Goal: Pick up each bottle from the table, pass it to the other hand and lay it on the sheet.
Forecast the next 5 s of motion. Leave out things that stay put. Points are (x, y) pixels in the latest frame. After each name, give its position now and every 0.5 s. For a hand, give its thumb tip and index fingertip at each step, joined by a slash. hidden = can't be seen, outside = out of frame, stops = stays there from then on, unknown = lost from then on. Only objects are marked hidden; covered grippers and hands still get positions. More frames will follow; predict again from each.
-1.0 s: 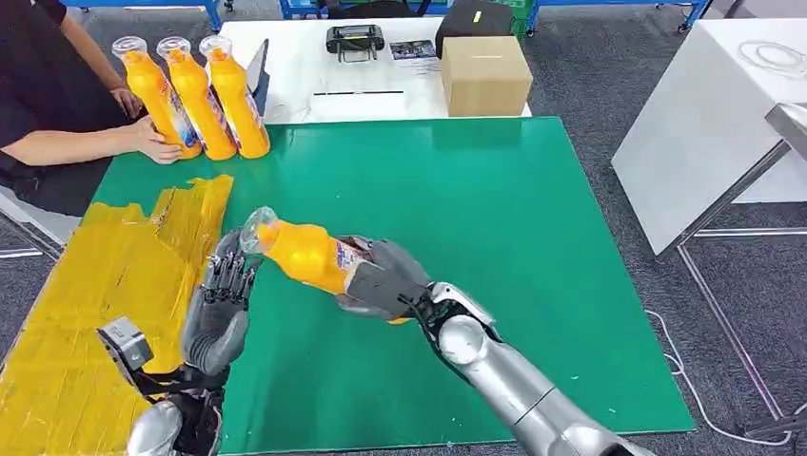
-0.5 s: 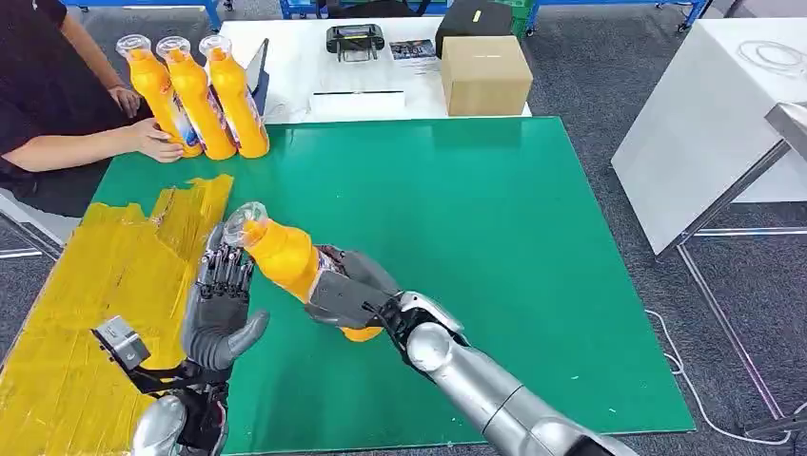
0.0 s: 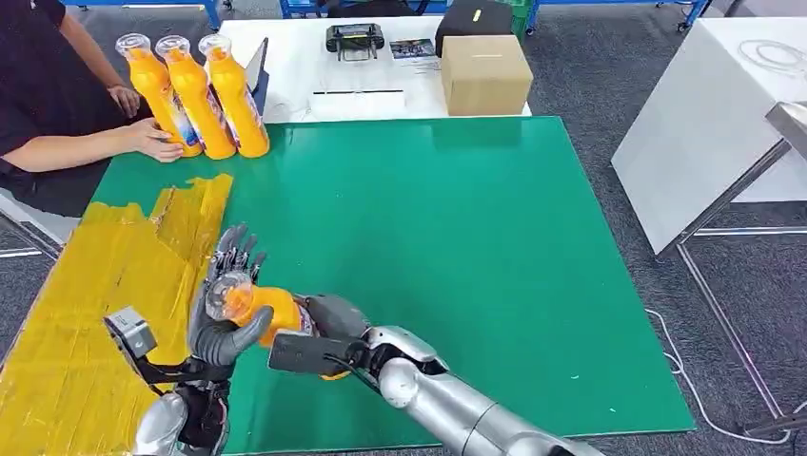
orange juice bottle: (285, 325) (280, 331) (280, 331) (280, 333) (242, 327) (199, 331) (149, 348) (149, 355) (160, 341) stops
left robot hand: (269, 310)/(264, 254) (266, 307)/(267, 260) (264, 310)/(261, 281) (265, 312)/(264, 283) (247, 317)/(233, 290) (233, 331)/(219, 299) (222, 358)/(232, 311) (227, 367)/(238, 326) (242, 367)/(241, 297) (187, 358)/(206, 276) (140, 390)/(199, 273)
right robot hand: (288, 349)/(295, 299) (282, 355)/(289, 304) (281, 357)/(288, 304) (282, 359)/(282, 302) (319, 343)/(316, 280) (352, 332)/(344, 264) (378, 327)/(361, 257) (380, 322)/(359, 252) (376, 314)/(357, 246) (370, 333)/(352, 257) (401, 383)/(408, 268)
human hand on the left: (158, 123)/(184, 149) (158, 123)/(184, 149) (134, 107)/(144, 113) (149, 115)/(158, 127) (152, 128)/(162, 137) (152, 136)/(162, 141) (148, 135)/(159, 139) (146, 131)/(160, 137) (149, 126)/(165, 135) (136, 179)/(146, 198) (126, 287)/(97, 330)

